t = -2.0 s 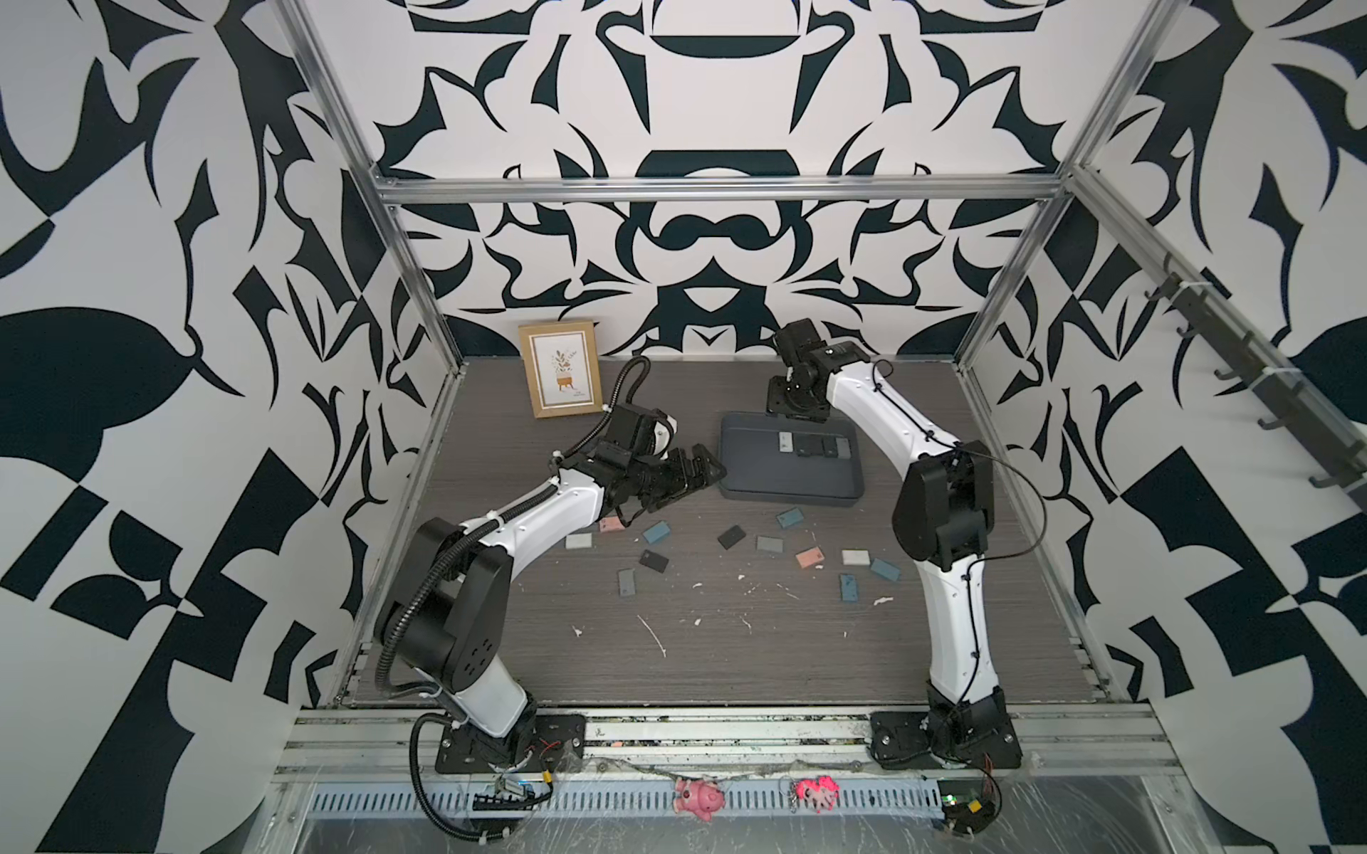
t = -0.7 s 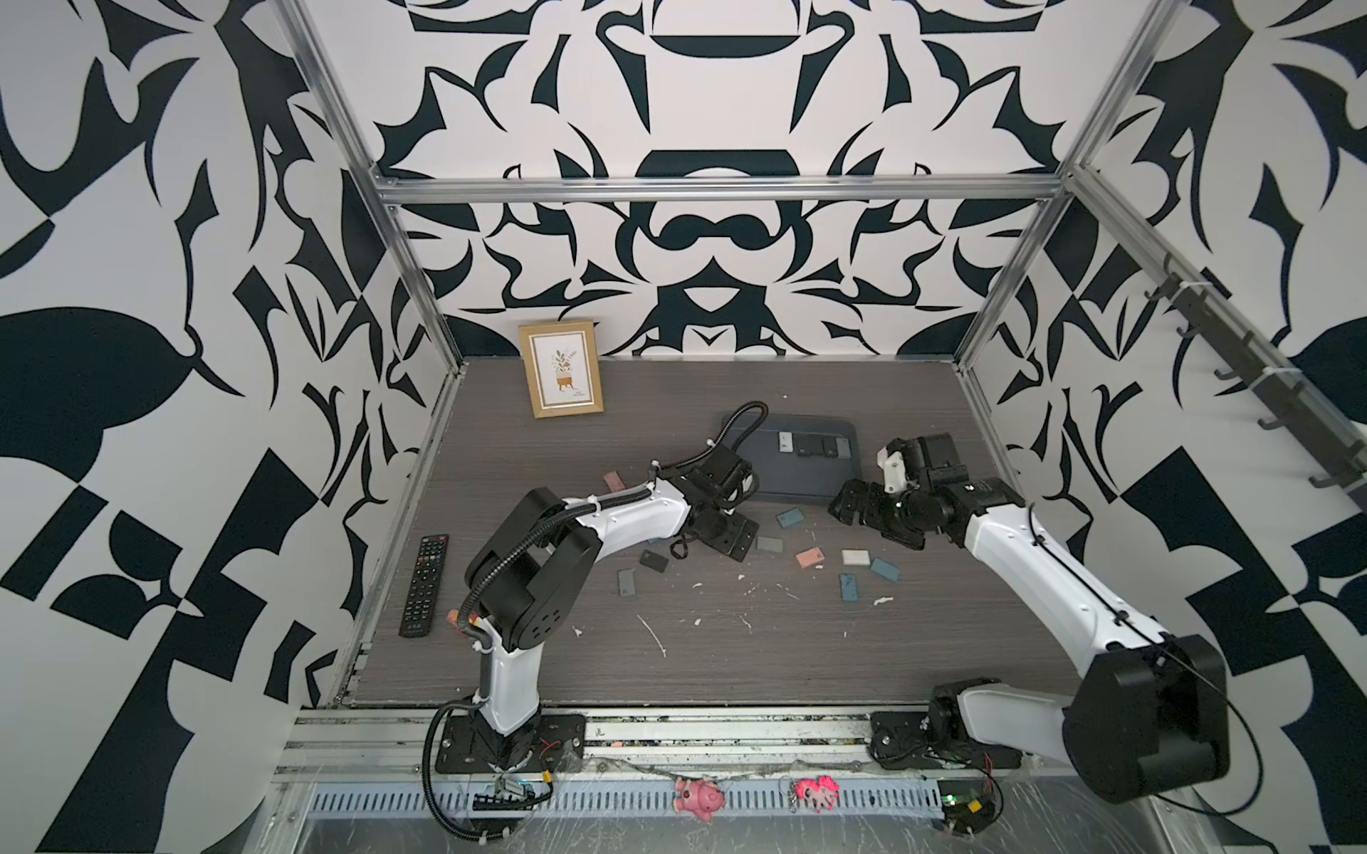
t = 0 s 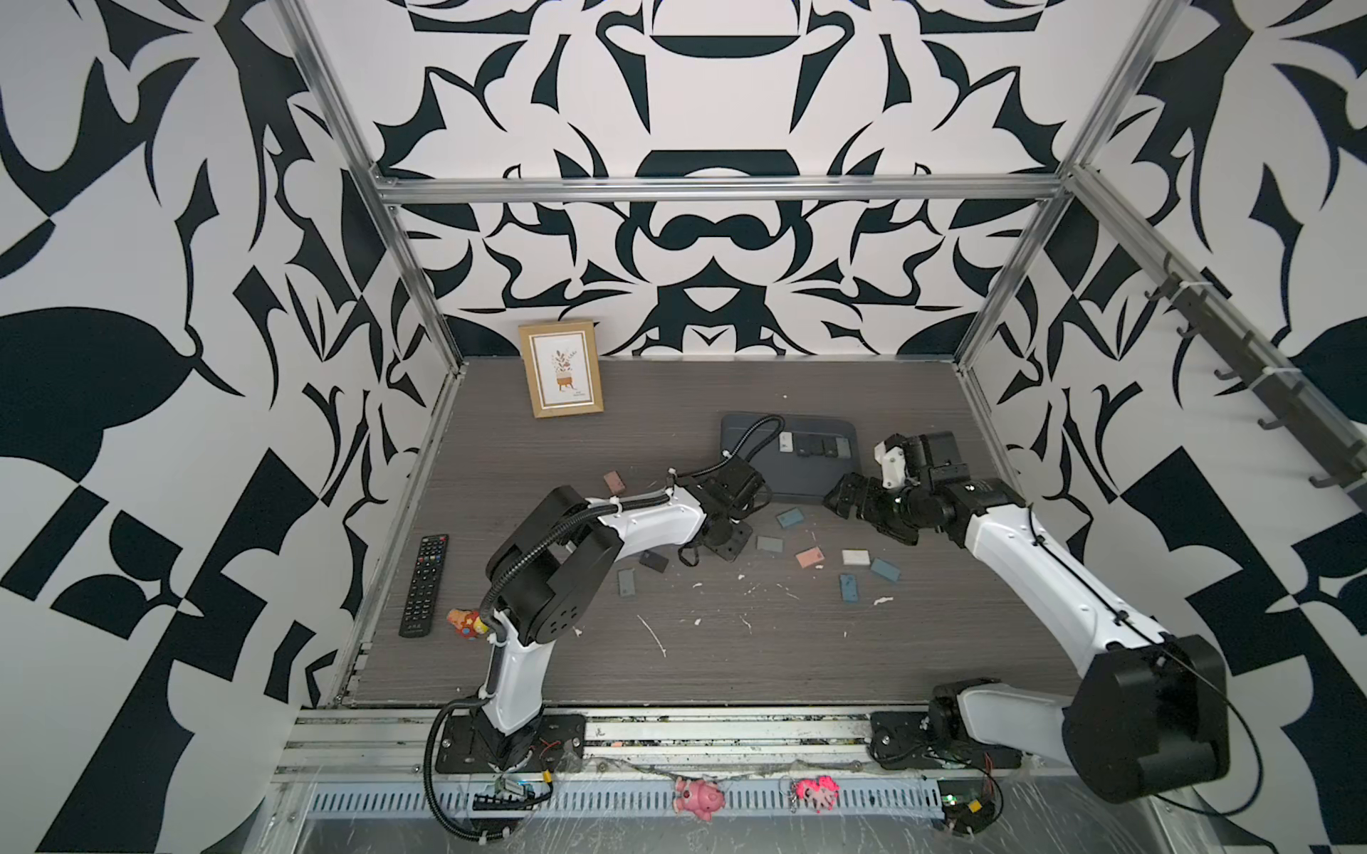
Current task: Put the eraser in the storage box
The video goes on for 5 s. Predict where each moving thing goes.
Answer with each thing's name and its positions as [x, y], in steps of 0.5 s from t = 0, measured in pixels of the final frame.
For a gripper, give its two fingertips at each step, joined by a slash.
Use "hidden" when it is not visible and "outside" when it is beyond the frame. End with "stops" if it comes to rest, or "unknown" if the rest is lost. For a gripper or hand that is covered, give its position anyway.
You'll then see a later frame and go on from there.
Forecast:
robot's left gripper: [717, 532]/[734, 543] [723, 535]/[734, 541] [740, 510]/[752, 514] [753, 450]/[766, 450] [756, 437]/[768, 435] [761, 445]/[771, 442] [765, 445]/[775, 442] [765, 444]/[779, 439] [764, 443]/[782, 437] [771, 440]/[791, 433] [774, 442]/[796, 434]
robot's right gripper: [825, 501]/[870, 522] [824, 500]/[869, 521] [825, 493]/[869, 515] [825, 461]/[867, 485] stops

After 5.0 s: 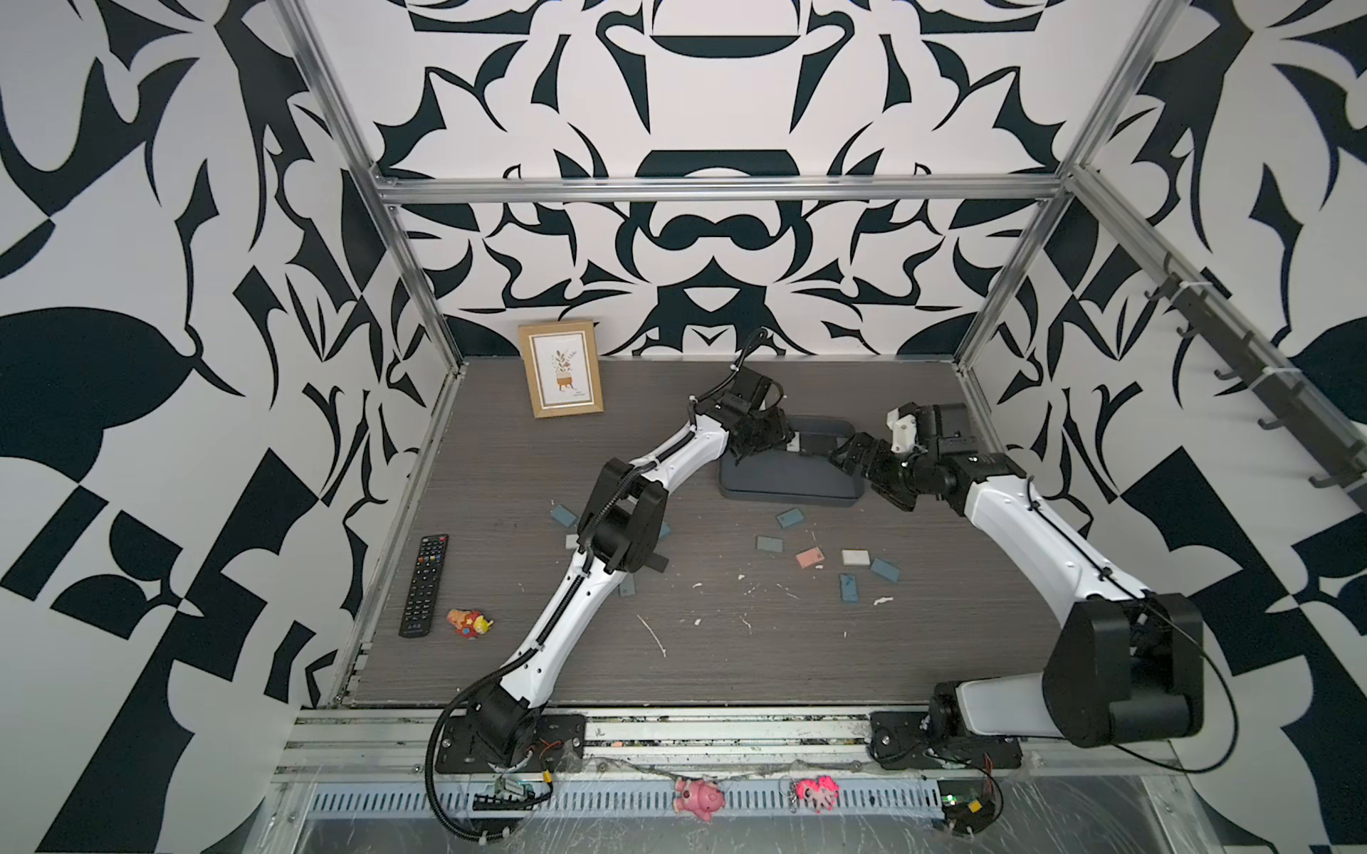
robot's left gripper: [775, 442]/[796, 434] [766, 445]/[806, 433] [757, 440]/[805, 430] [703, 468]/[755, 464] [674, 506]/[727, 504] stops
robot's right gripper: [831, 458]/[870, 485] [842, 470]/[886, 496] [837, 493]/[889, 513] [788, 529]/[838, 543] [773, 524]/[815, 534] [767, 512]/[800, 520] [762, 514]/[788, 517] [765, 519]/[789, 521] [769, 519]/[783, 520] [771, 519]/[783, 519] [768, 494]/[781, 495]

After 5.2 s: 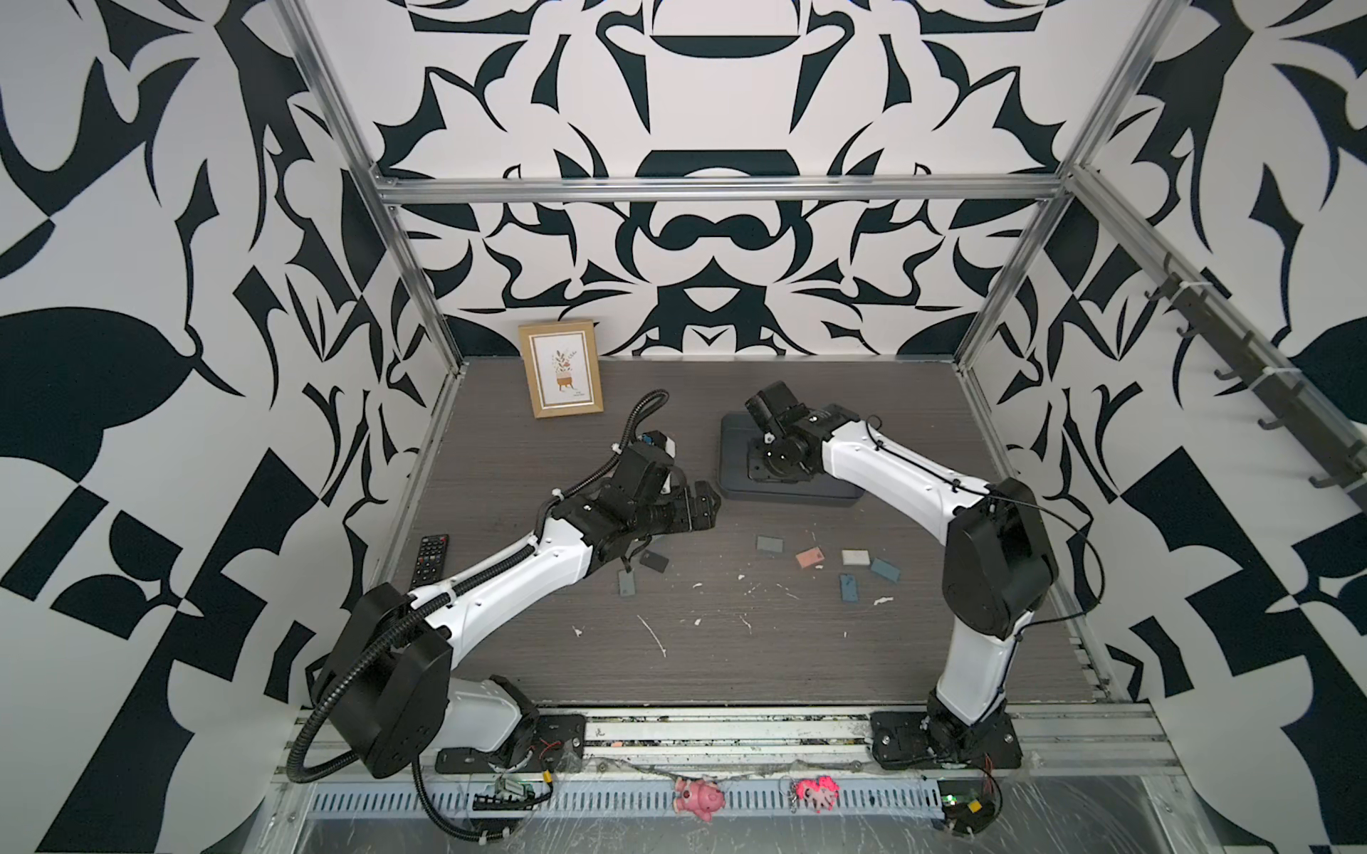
robot's left gripper: [668, 507]/[718, 501] [682, 478]/[729, 467] stops
robot's right gripper: [761, 470]/[774, 471] [764, 438]/[776, 440] [752, 436]/[764, 438] [752, 435]/[766, 436] [752, 433]/[771, 434] [750, 420]/[774, 420] [742, 434]/[774, 429] [748, 432]/[782, 424] [754, 433]/[790, 423] stops

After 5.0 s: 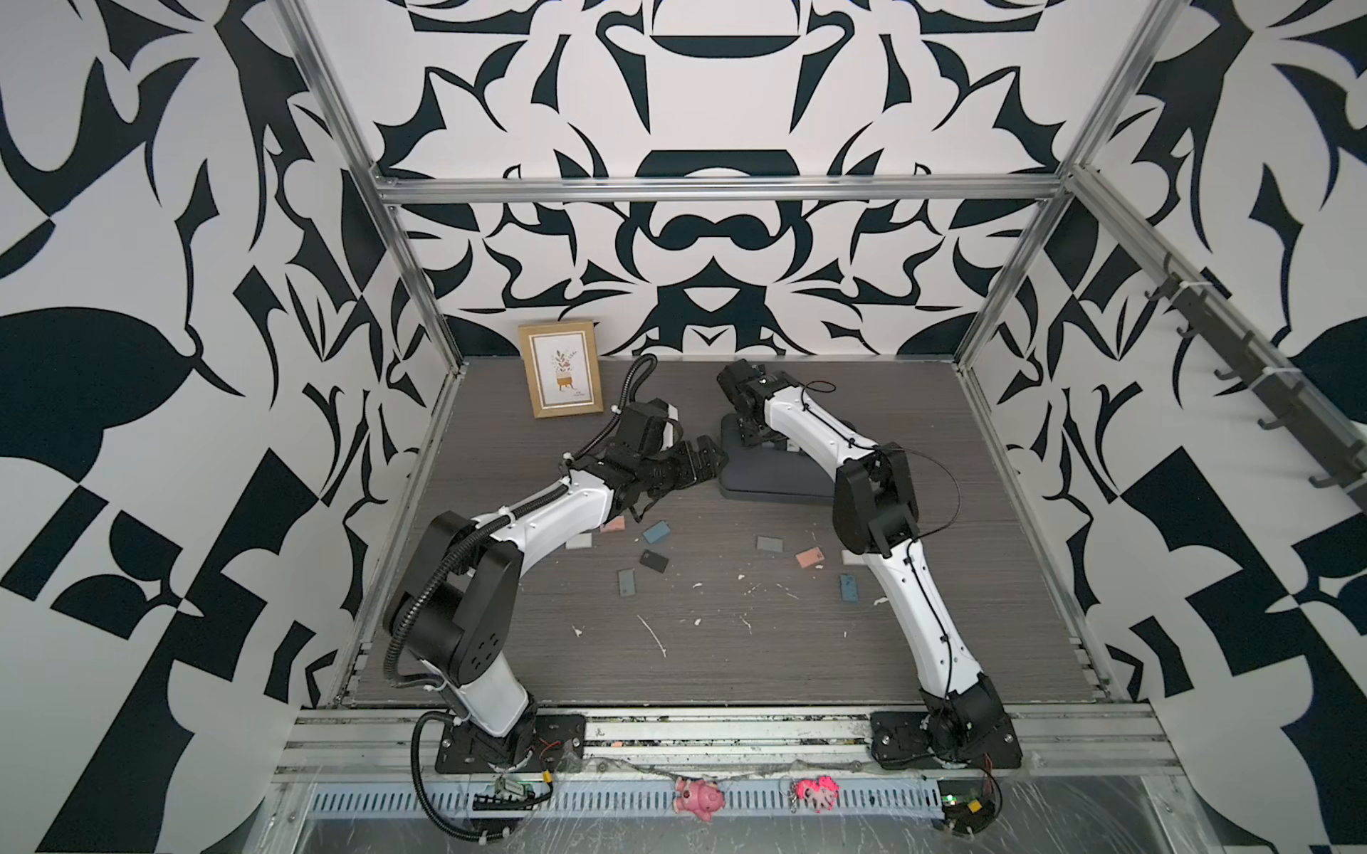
robot's left gripper: [685, 475]/[726, 458] [681, 479]/[724, 463] [659, 474]/[708, 464] [632, 500]/[685, 501] [631, 527]/[678, 529] [634, 540]/[674, 544] [635, 533]/[667, 539] [645, 528]/[662, 531] [649, 528]/[662, 530] [667, 506]/[679, 507] [696, 451]/[708, 452]
robot's right gripper: [761, 435]/[799, 426] [758, 432]/[800, 424] [753, 426]/[802, 421] [763, 460]/[816, 458] [764, 504]/[816, 503] [762, 505]/[813, 507] [761, 505]/[812, 506] [761, 505]/[812, 506] [759, 506]/[810, 507] [774, 488]/[823, 496] [800, 462]/[848, 477]

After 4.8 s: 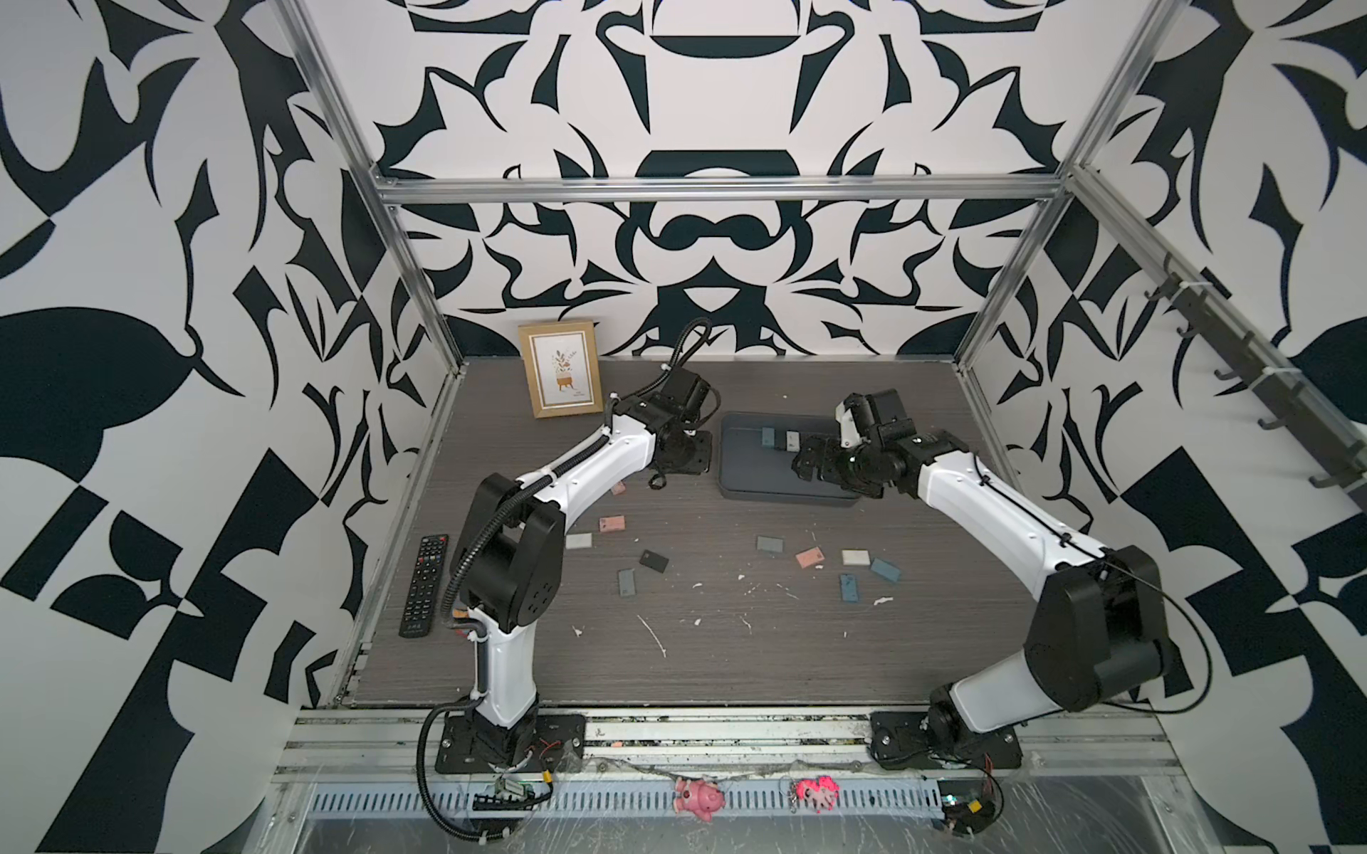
robot's left gripper: [688, 462]/[700, 463] [713, 439]/[725, 439] [732, 433]/[743, 432] [742, 434]/[753, 432] [748, 438]/[758, 436] [749, 436]/[762, 433] [748, 436]/[763, 433] [746, 435]/[766, 431] [743, 416]/[775, 407] [729, 437]/[776, 426] [729, 506]/[775, 496]
robot's right gripper: [793, 465]/[841, 479] [807, 450]/[854, 467] [802, 451]/[847, 469] [799, 448]/[843, 467] [800, 448]/[844, 467] [802, 445]/[846, 464] [805, 444]/[848, 464] [805, 445]/[848, 465] [816, 446]/[862, 465] [845, 504]/[898, 521] [818, 559]/[872, 577]

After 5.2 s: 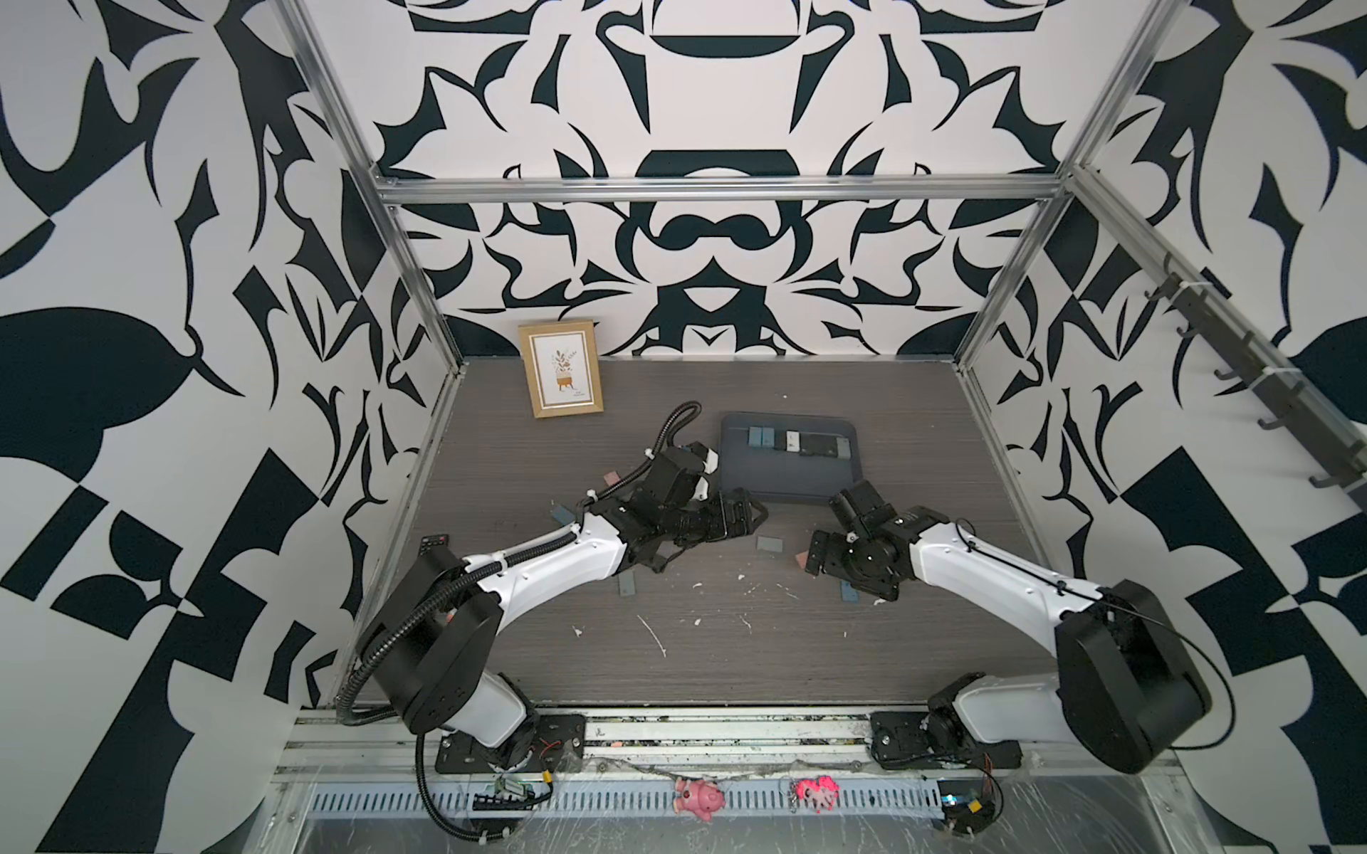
white eraser: hidden hidden [854, 557] [854, 557] [853, 557] [847, 547] [819, 509] [768, 461] [739, 444] stops
robot's left gripper: [723, 526]/[767, 514] [731, 532]/[773, 520] [733, 533]/[776, 521] [735, 534]/[778, 522] [741, 534]/[785, 522] [741, 534]/[785, 523] [727, 514]/[769, 499] [701, 491]/[739, 471] [696, 487]/[732, 466] stops
robot's right gripper: [812, 565]/[865, 584] [814, 552]/[865, 575] [818, 536]/[864, 563] [824, 539]/[864, 559] [844, 554]/[864, 560] [844, 553]/[856, 556] [819, 496]/[830, 498] [755, 454]/[765, 456] [728, 435]/[738, 437] stops

